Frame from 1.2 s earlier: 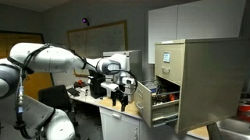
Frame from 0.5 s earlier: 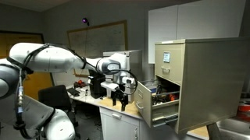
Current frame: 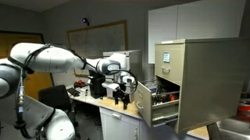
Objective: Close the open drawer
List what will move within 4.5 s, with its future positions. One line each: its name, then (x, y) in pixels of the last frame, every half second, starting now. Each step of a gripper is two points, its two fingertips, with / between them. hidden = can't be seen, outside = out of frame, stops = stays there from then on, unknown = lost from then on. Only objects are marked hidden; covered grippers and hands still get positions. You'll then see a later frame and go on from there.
beige filing cabinet drawer: (157, 102) (157, 102) (157, 102) (158, 102) (160, 101) (165, 100) (170, 99) (172, 99) (174, 98) (175, 98)
gripper: (125, 109)/(117, 105) (126, 101)/(119, 100) (125, 98)/(122, 99) (130, 96)/(130, 96) (141, 87)/(141, 87) (146, 84)/(146, 84) (152, 83)/(152, 83) (156, 82)/(156, 82) (159, 81)/(159, 81) (160, 81)/(160, 81)

